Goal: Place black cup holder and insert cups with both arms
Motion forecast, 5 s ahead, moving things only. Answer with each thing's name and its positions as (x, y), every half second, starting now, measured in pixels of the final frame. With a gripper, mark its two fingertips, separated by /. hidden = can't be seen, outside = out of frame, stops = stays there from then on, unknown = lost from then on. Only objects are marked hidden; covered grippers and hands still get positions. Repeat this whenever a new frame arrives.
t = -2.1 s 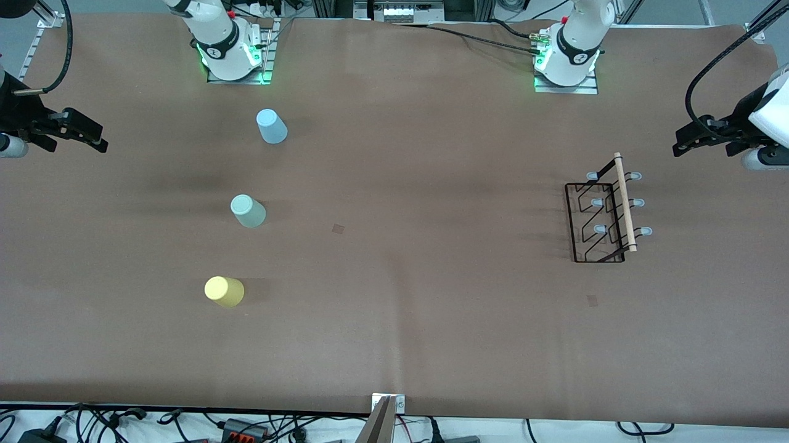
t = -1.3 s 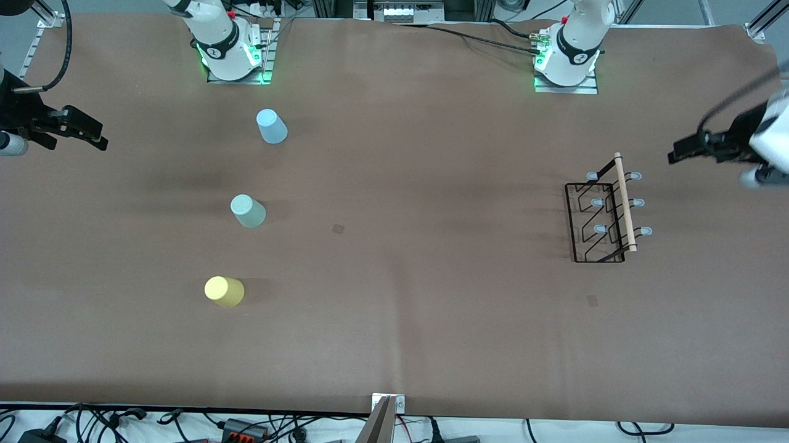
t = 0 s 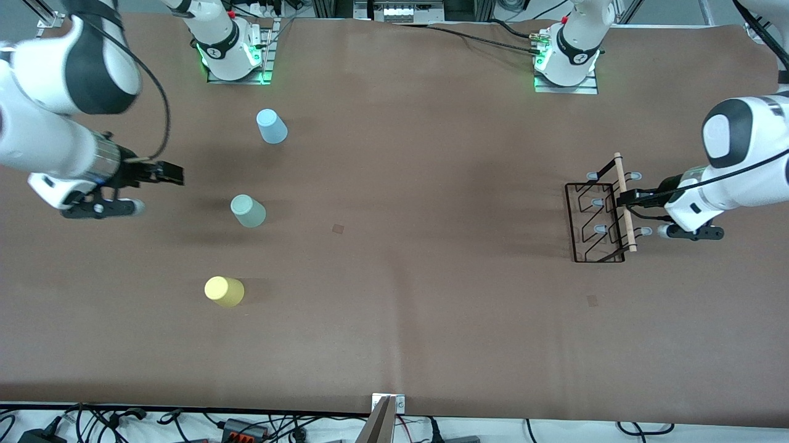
black wire cup holder with wooden handle: (605, 214) (605, 214) (597, 213) (581, 209) (502, 195) (433, 187) (406, 185) stops
pale green cup: (248, 210) (248, 210) (248, 210) (248, 210) (248, 210) (248, 210) (246, 213) (239, 219) (232, 223) (259, 209) (311, 185)
robot's left gripper: (619, 203)/(644, 204) (606, 200)/(628, 200) (610, 200)/(615, 200) (595, 196)/(601, 196) (518, 182)/(524, 183) (431, 169)/(437, 170) (399, 162)/(405, 163) (402, 166)/(408, 167) (400, 168)/(412, 169) (422, 170)/(462, 169) (508, 174)/(552, 173)
robot's right gripper: (141, 184)/(181, 182) (185, 196)/(223, 193) (200, 204)/(236, 204) (216, 204)/(249, 206) (223, 202)/(255, 205) (225, 201)/(256, 204) (229, 201)/(253, 204) (224, 210)/(246, 212) (213, 211)/(237, 213) (227, 202)/(252, 201) (308, 162)/(333, 156)

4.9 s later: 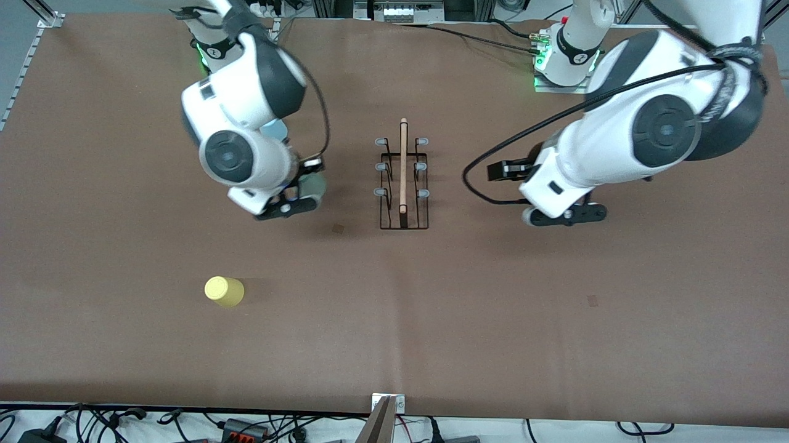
pale green cup: (311, 185) hidden (382, 151) stops
robot's left gripper: (493, 176)/(536, 173) (533, 161)/(578, 164) (573, 168)/(618, 178) (634, 175)/(682, 183) (638, 152)/(685, 159) (648, 157)/(697, 162) (652, 154)/(702, 158) stops
robot's right gripper: (288, 174)/(313, 169) (345, 132)/(370, 126) (355, 127)/(379, 121) (361, 134)/(384, 128) (365, 139)/(388, 133) (347, 156)/(383, 155) (231, 231)/(265, 244) (196, 264)/(231, 270) (202, 277)/(236, 280) (199, 284)/(233, 287) (203, 289)/(230, 291)

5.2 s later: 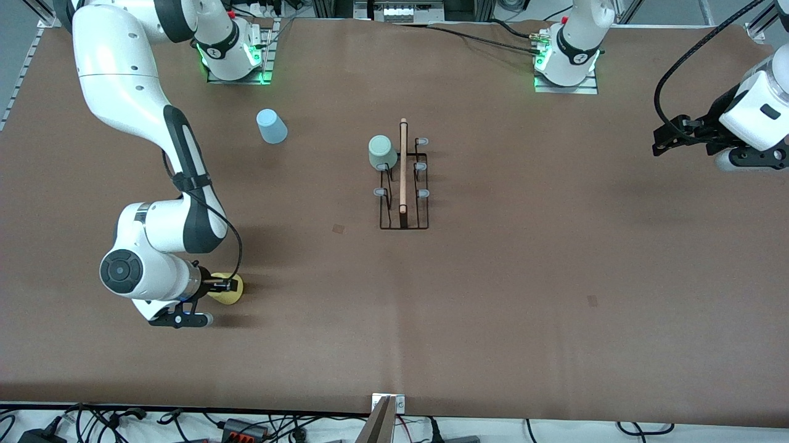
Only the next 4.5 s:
yellow cup: (223, 288) (294, 244) (364, 200) (380, 193) (382, 200) stops
robot's right gripper: (206, 286)/(230, 287) (252, 258)/(279, 254) (348, 202)/(375, 199) (363, 194)/(388, 192) (364, 199)/(393, 197) (355, 206)/(393, 204) (246, 228)/(289, 230) (125, 233)/(170, 235) (47, 205)/(95, 206) (68, 160)/(114, 161)

